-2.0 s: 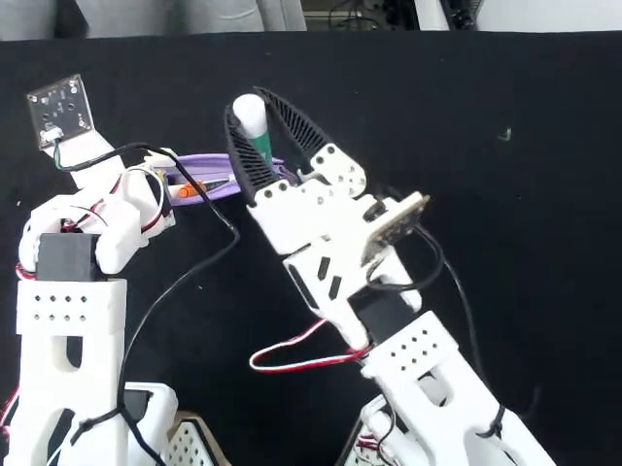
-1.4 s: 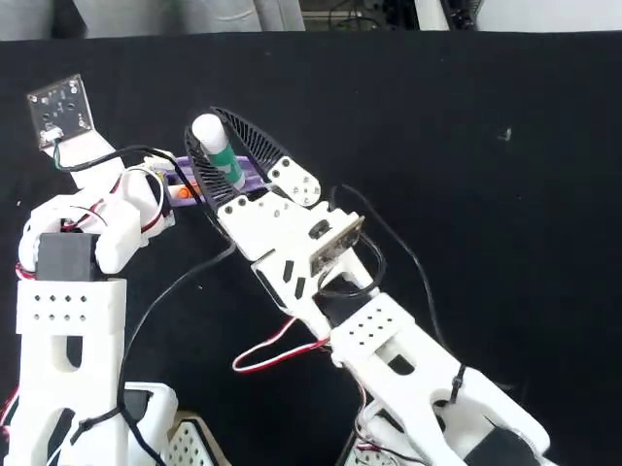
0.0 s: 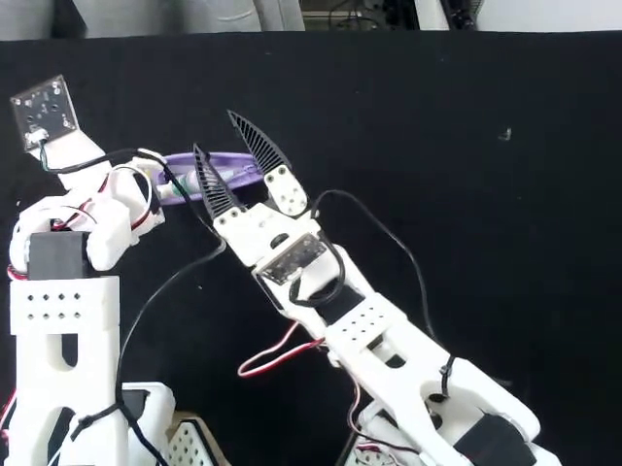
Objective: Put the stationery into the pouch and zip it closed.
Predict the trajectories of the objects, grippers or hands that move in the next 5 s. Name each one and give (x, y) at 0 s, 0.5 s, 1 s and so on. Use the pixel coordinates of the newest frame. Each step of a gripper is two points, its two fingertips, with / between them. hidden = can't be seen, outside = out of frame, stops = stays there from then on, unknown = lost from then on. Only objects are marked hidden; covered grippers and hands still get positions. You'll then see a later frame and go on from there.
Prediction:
purple mesh zipper pouch: (213, 178) (229, 189) (223, 172) (210, 148) (204, 144) (197, 141) (191, 135) (186, 129) (184, 125) (184, 126) (201, 133)
green and white glue stick: (197, 182) (211, 192) (205, 172) (195, 144) (188, 136) (183, 133) (177, 128) (169, 121) (165, 117) (166, 117) (180, 122)
orange-handled tool: hidden hidden hidden (191, 166) (189, 165) (187, 163) (185, 159) (183, 154) (181, 151) (181, 151) (191, 157)
left gripper: (152, 185)/(159, 182) (169, 177)/(176, 174) (162, 154)/(170, 151) (149, 126)/(157, 124) (141, 120)/(149, 118) (135, 119)/(143, 116) (130, 116)/(138, 112) (127, 115)/(135, 111) (127, 115)/(135, 111) (127, 115)/(135, 111) (145, 111)/(153, 108)
right gripper: (194, 143)/(227, 110) (200, 135)/(235, 95) (231, 98)/(272, 63) (268, 53)/(316, 26) (239, 66)/(286, 42) (212, 86)/(256, 66) (209, 94)/(246, 76) (197, 95)/(231, 76) (190, 90)/(224, 71) (191, 90)/(224, 72) (211, 69)/(251, 56)

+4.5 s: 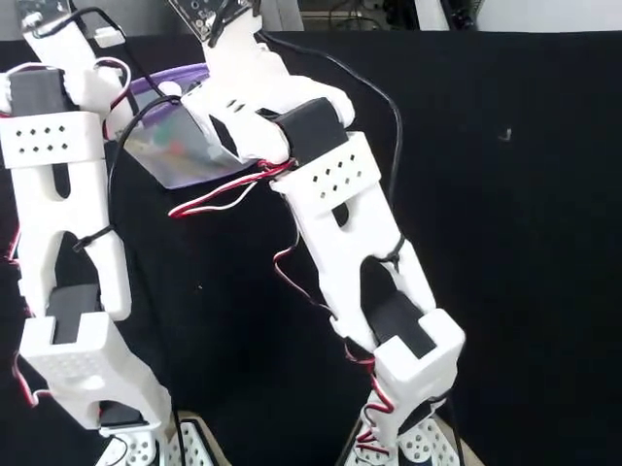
purple mesh zipper pouch: (184, 126) (201, 133) (195, 134) (188, 135) (189, 133) (213, 127) (237, 132) (215, 138) (208, 157) (214, 164) (216, 167)
green and white glue stick: (166, 117) (180, 122) (173, 126) (167, 130) (166, 129) (189, 121) (213, 126) (184, 137) (182, 161) (192, 169) (193, 172)
orange-handled tool: (181, 151) (191, 157) hidden hidden hidden (178, 151) hidden hidden (202, 159) hidden hidden
left gripper: (127, 115)/(135, 111) (145, 111)/(153, 108) (142, 109)/(150, 106) (139, 107)/(147, 104) (137, 105)/(145, 103) (155, 104)/(163, 102) (179, 115)/(186, 113) (151, 128)/(158, 125) (142, 150)/(150, 146) (151, 158)/(158, 154) (156, 162)/(164, 159)
right gripper: (191, 90)/(224, 72) (211, 69)/(251, 56) (199, 87)/(235, 72) (187, 105)/(219, 88) (202, 92)/(236, 74) (261, 44)/(304, 28) (303, 25)/(348, 11) (307, 23)/(352, 9) (307, 22)/(353, 9) (307, 22)/(353, 9) (290, 45)/(335, 30)

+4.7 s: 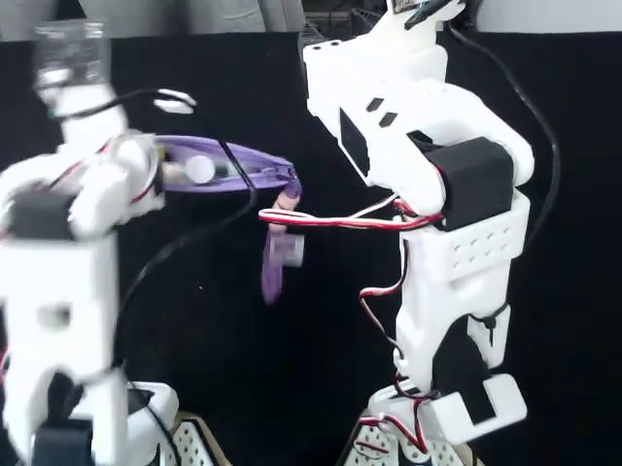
purple mesh zipper pouch: (218, 165) (215, 169) (216, 168) (229, 177) (233, 182) (234, 185) (238, 187) (242, 188) (230, 176) (222, 168) (222, 168)
green and white glue stick: (195, 170) (192, 173) (192, 172) (207, 180) (213, 184) (214, 185) hidden (244, 192) (240, 183) (238, 177) (237, 177)
orange-handled tool: hidden hidden hidden hidden hidden hidden hidden (216, 185) (207, 182) (201, 180) (201, 180)
left gripper: (155, 158)/(162, 155) (158, 165)/(166, 161) (160, 165)/(168, 161) (174, 167)/(182, 163) (178, 168)/(186, 165) (179, 168)/(186, 165) (181, 168)/(189, 165) (185, 169)/(193, 166) (177, 166)/(185, 163) (170, 164)/(178, 160) (170, 164)/(178, 160)
right gripper: (307, 22)/(353, 9) (278, 60)/(323, 44) (255, 134)/(291, 117) (234, 165)/(269, 146) (221, 166)/(254, 145) (209, 171)/(239, 148) (207, 183)/(237, 159) (239, 194)/(269, 173) (272, 176)/(304, 156) (285, 178)/(319, 157) (291, 211)/(323, 188)

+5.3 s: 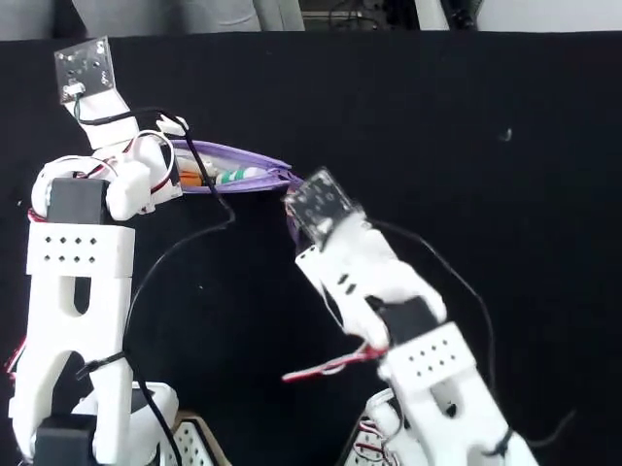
purple mesh zipper pouch: (222, 168) (222, 168) (222, 168) (222, 168) (222, 168) (222, 168) (223, 167) (213, 192) (218, 174) (217, 158) (209, 152)
green and white glue stick: (237, 177) (237, 177) (237, 177) (237, 177) (237, 177) (237, 177) (240, 174) (235, 190) (241, 166) (245, 162) (241, 171)
orange-handled tool: (201, 180) (201, 180) (201, 180) (201, 180) (201, 180) (201, 180) (202, 178) (195, 194) (197, 177) (198, 168) (192, 165)
left gripper: (170, 164)/(178, 160) (170, 164)/(178, 160) (169, 163)/(177, 159) (169, 164)/(177, 160) (169, 164)/(177, 160) (169, 164)/(177, 160) (166, 167)/(186, 152) (122, 124)/(194, 98) (59, 151)/(141, 114) (102, 179)/(181, 156) (162, 197)/(238, 194)
right gripper: (294, 230)/(325, 207) (272, 222)/(306, 200) (282, 209)/(312, 188) (282, 204)/(312, 183) (278, 201)/(308, 182) (275, 199)/(302, 184) (281, 197)/(301, 186) (281, 198)/(300, 188) (283, 176)/(303, 163) (277, 139)/(295, 129) (263, 123)/(279, 114)

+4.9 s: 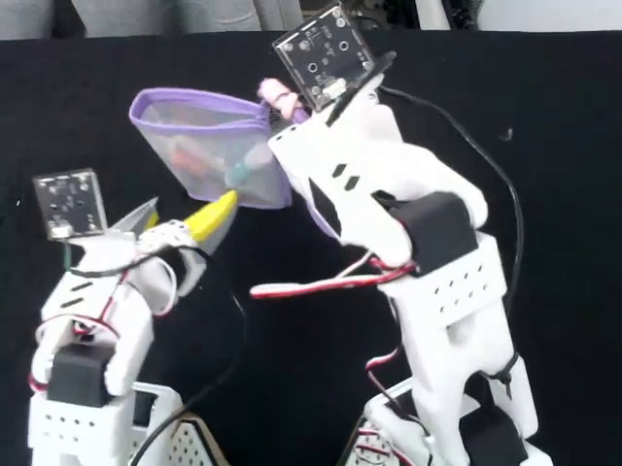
purple mesh zipper pouch: (214, 149) (189, 163) (167, 170) (176, 184) (182, 192) (177, 192) (169, 193) (173, 194) (176, 196) (179, 196) (182, 195)
green and white glue stick: (248, 165) (226, 183) hidden hidden hidden hidden hidden hidden hidden hidden hidden
orange-handled tool: (197, 165) (179, 167) (173, 170) (173, 180) (178, 187) (175, 196) (160, 208) (160, 211) (159, 214) (163, 211) (166, 209)
left gripper: (157, 197)/(235, 191) (173, 200)/(243, 206) (181, 206)/(240, 226) (168, 207)/(210, 223) (160, 208)/(186, 214) (159, 211)/(174, 210) (160, 217)/(173, 223) (163, 221)/(177, 228) (165, 224)/(180, 232) (168, 221)/(182, 228) (171, 217)/(185, 223)
right gripper: (271, 109)/(288, 101) (231, 167)/(245, 155) (189, 206)/(202, 192) (190, 208)/(205, 193) (201, 191)/(217, 177) (228, 153)/(244, 139) (266, 130)/(283, 115) (315, 116)/(339, 104) (364, 103)/(394, 92) (320, 150)/(362, 123) (276, 198)/(331, 154)

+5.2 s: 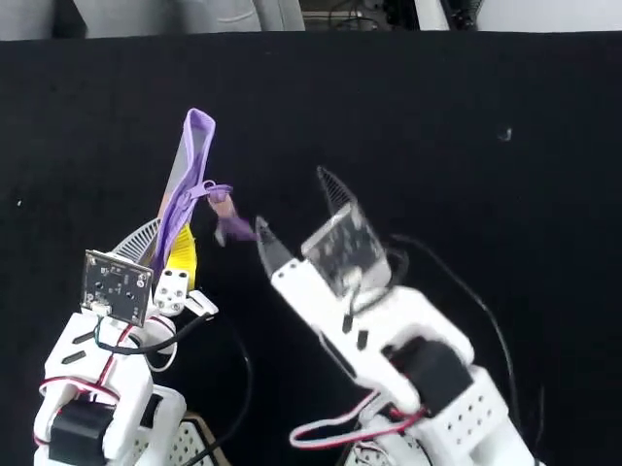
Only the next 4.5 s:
purple mesh zipper pouch: (184, 195) (190, 196) (197, 197) (202, 197) (201, 197) (201, 197) (202, 197) (203, 197) stops
orange-handled tool: (167, 208) (173, 209) (179, 211) (184, 212) (184, 212) (184, 212) (184, 212) stops
left gripper: (172, 216)/(186, 221) (179, 217)/(193, 224) (185, 219)/(200, 227) (191, 220)/(205, 229) (191, 220)/(205, 228) (191, 219)/(205, 228) (191, 220)/(206, 229) (192, 221)/(207, 230) stops
right gripper: (259, 217)/(319, 166) (243, 226)/(296, 175) (227, 235)/(274, 184) (214, 241)/(250, 197) (212, 238)/(243, 200) (213, 233)/(246, 200) (229, 219)/(256, 190) (249, 201)/(269, 175) (267, 172)/(285, 147) (266, 130)/(282, 107)

